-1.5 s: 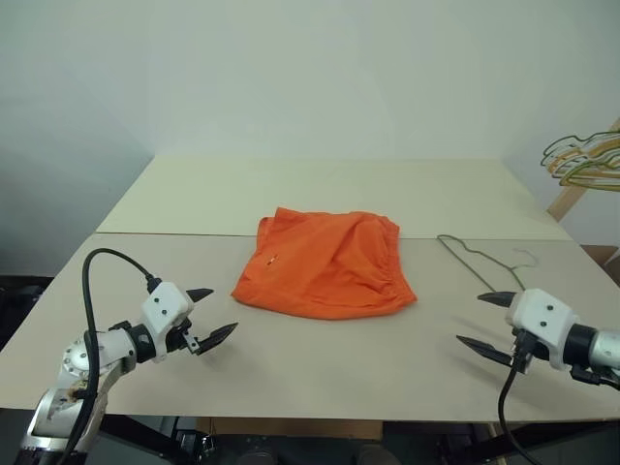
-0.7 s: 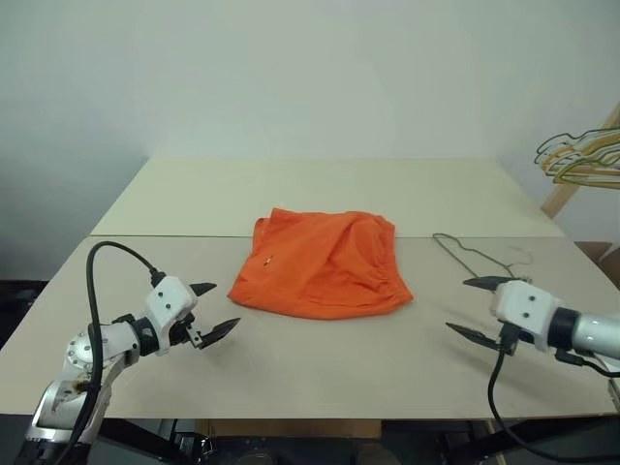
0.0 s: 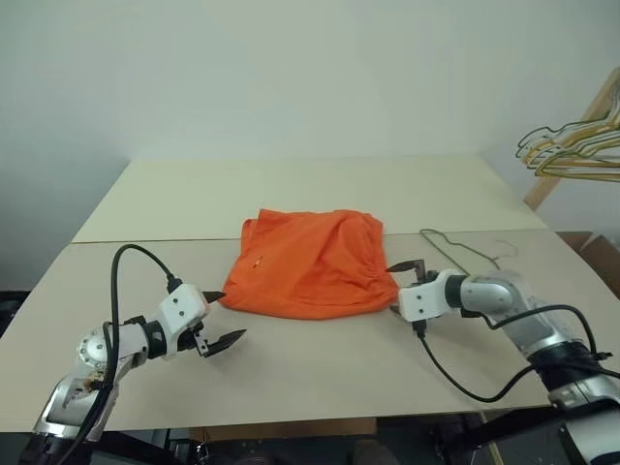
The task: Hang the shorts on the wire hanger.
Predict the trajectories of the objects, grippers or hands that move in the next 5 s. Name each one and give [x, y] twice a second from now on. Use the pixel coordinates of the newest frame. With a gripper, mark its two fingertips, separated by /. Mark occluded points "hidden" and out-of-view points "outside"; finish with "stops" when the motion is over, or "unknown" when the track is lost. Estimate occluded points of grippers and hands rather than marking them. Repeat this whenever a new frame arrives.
orange shorts: [312, 266] [308, 267] [305, 267] [303, 265] [300, 269] [301, 257] [304, 175] [300, 167] [310, 276] [312, 304] [317, 312]
green wire hanger: [477, 266] [471, 265] [465, 263] [460, 262] [457, 260] [470, 263] [471, 261] [459, 258] [468, 264] [478, 269] [483, 270]
left gripper: [227, 294]/[247, 329] [232, 290]/[245, 324] [237, 286]/[244, 319] [246, 299]/[247, 304] [236, 295]/[236, 300] [243, 268]/[243, 273] [251, 164]/[250, 170] [222, 200]/[221, 205] [227, 346]/[227, 351] [230, 389]/[230, 394] [236, 378]/[237, 389]
right gripper: [386, 270]/[389, 307] [386, 280]/[389, 302] [387, 290]/[388, 297] [385, 293]/[385, 296] [381, 292]/[381, 296] [381, 249]/[381, 254] [386, 153]/[386, 158] [407, 188]/[407, 193] [394, 301]/[395, 306] [409, 324]/[411, 329] [431, 323]/[428, 331]

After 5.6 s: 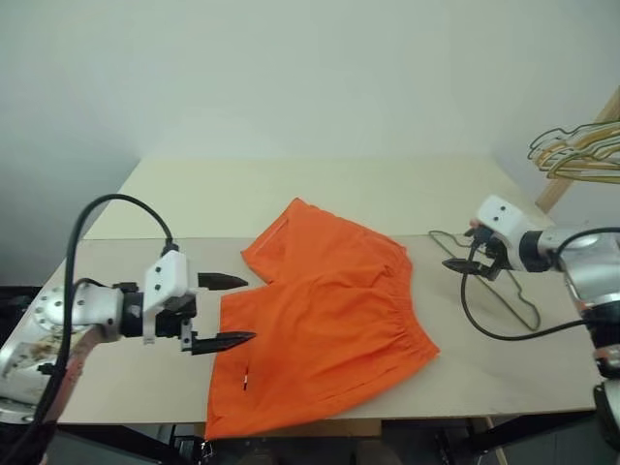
orange shorts: [314, 322] [303, 323] [299, 325] [302, 325] [305, 324] [311, 323] [310, 323] [305, 325] [297, 327] stops
green wire hanger: [488, 270] [473, 261] [465, 260] [465, 252] [432, 207] [337, 175] [319, 178] [309, 179] [291, 177] [288, 171] [300, 175]
left gripper: [249, 283]/[257, 334] [275, 289]/[283, 338] [285, 285]/[293, 335] [284, 272]/[296, 317] [280, 216]/[300, 236] [293, 180]/[297, 182] [285, 179]/[288, 181] [279, 178]/[282, 181] [261, 173]/[263, 176] [235, 164]/[238, 167] [246, 168]/[248, 172]
right gripper: [464, 233]/[442, 263] [487, 260]/[461, 277] [483, 279]/[457, 294] [473, 279]/[470, 282] [443, 247]/[440, 250] [356, 237]/[354, 241] [344, 241]/[342, 244] [351, 240]/[341, 250] [371, 248]/[350, 272] [375, 286]/[380, 303] [344, 290]/[349, 309]

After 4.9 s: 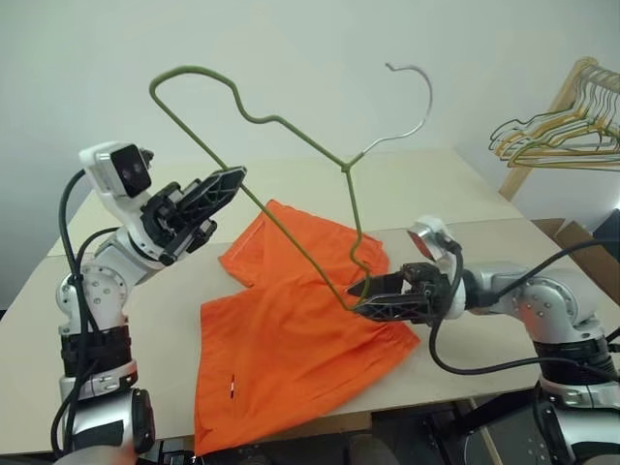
orange shorts: [296, 326] [296, 326] [296, 326] [299, 325] [301, 325] [303, 324] [306, 324] [306, 324] [301, 323] [281, 325] [282, 316]
green wire hanger: [298, 174] [301, 179] [299, 184] [404, 183] [460, 291] [463, 305] [470, 315] [463, 322] [448, 303] [419, 311] [407, 290]
left gripper: [244, 167]/[247, 171] [250, 171]/[252, 175] [251, 172]/[254, 175] [259, 271]/[272, 292] [256, 281]/[267, 314] [257, 288]/[269, 322] [259, 295]/[270, 330] [261, 296]/[273, 332] [263, 299]/[275, 335] [264, 302]/[278, 338] [266, 307]/[279, 344]
right gripper: [346, 291]/[352, 309] [338, 292]/[341, 306] [334, 296]/[333, 300] [407, 277]/[406, 280] [481, 355]/[480, 358] [485, 367]/[485, 371] [492, 376]/[492, 380] [489, 387]/[489, 390] [474, 369]/[474, 373] [454, 371]/[454, 375] [435, 348]/[435, 352]

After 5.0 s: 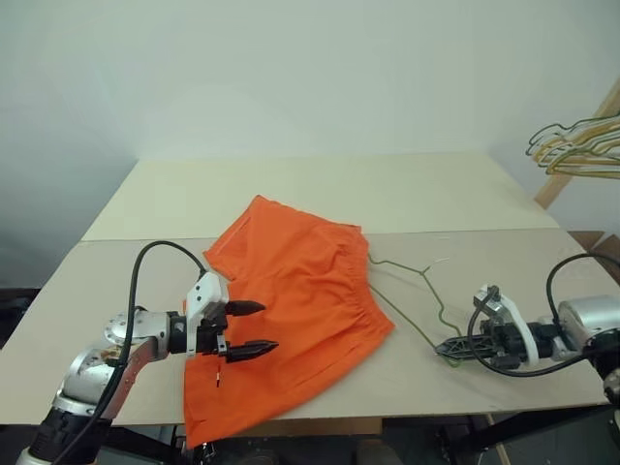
orange shorts: [282, 316] [267, 321] [261, 324] [262, 321] [269, 313] [276, 306] [281, 308] [278, 308] [277, 307] [277, 306] [289, 287]
green wire hanger: [407, 290] [402, 298] [395, 292] [390, 284] [393, 281] [396, 277] [403, 270] [412, 270] [402, 270] [388, 265] [390, 227]
left gripper: [266, 307]/[279, 344] [267, 309]/[280, 346] [269, 311]/[281, 348] [271, 314]/[283, 352] [271, 316]/[283, 354] [272, 318]/[284, 356] [273, 318]/[285, 356] [275, 321]/[286, 360] [276, 323]/[287, 363] stops
right gripper: [435, 348]/[435, 352] [434, 356]/[434, 359] [426, 348]/[426, 352] [418, 340]/[418, 344] [420, 341]/[420, 344] [422, 341]/[422, 345] [424, 326]/[424, 330] [437, 331]/[437, 334] [430, 329]/[430, 333] [416, 320]/[416, 324] [410, 288]/[410, 291]

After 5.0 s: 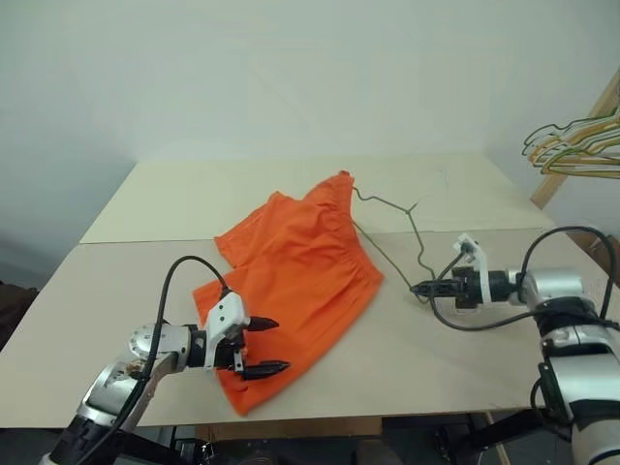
orange shorts: [289, 287] [282, 294] [277, 296] [296, 275] [303, 274] [304, 274] [306, 273] [304, 274] stops
green wire hanger: [390, 227] [373, 223] [368, 223] [397, 203] [405, 226] [411, 251] [426, 256] [432, 262] [438, 269] stops
left gripper: [279, 325]/[291, 364] [275, 277]/[289, 316] [273, 280]/[284, 318] [274, 285]/[285, 323] [275, 295]/[286, 332] [275, 302]/[286, 338] [274, 304]/[285, 340] [273, 305]/[284, 341] [272, 306]/[283, 343] [272, 322]/[279, 360] [279, 326]/[286, 365]
right gripper: [410, 288]/[410, 291] [412, 271]/[410, 274] [421, 264]/[419, 266] [425, 256]/[424, 259] [418, 288]/[418, 290] [426, 310]/[426, 313] [430, 298]/[426, 305] [446, 277]/[434, 292] [463, 255]/[441, 280] [415, 247]/[397, 272] [381, 253]/[383, 285]

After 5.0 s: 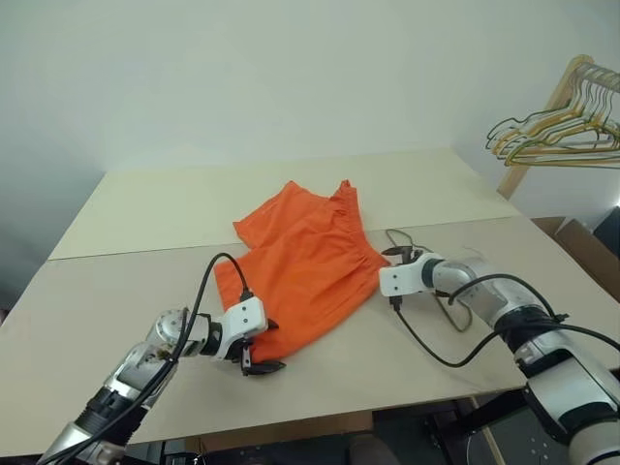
orange shorts: [300, 273] [298, 264] [303, 261] [306, 270] [307, 291] [308, 312] [308, 321] stops
green wire hanger: [437, 269] [433, 268] [437, 270] [444, 273] [448, 276] [452, 279] [453, 279] [456, 276] [445, 268] [420, 230] [394, 193]
left gripper: [279, 326]/[286, 365] [271, 326]/[273, 330] [270, 318]/[272, 322] [260, 330]/[261, 339] [242, 352]/[241, 372] [223, 373]/[220, 406] [207, 359]/[201, 415] [252, 305]/[252, 357] [268, 297]/[268, 345] [293, 247]/[294, 272] [317, 197]/[320, 199]
right gripper: [381, 253]/[383, 285] [388, 258]/[393, 291] [371, 265]/[375, 282] [381, 281]/[384, 290] [396, 307]/[404, 325] [411, 333]/[425, 361] [437, 316]/[445, 358] [445, 281]/[419, 299] [439, 286]/[421, 296] [415, 260]/[405, 267] [391, 233]/[389, 237]

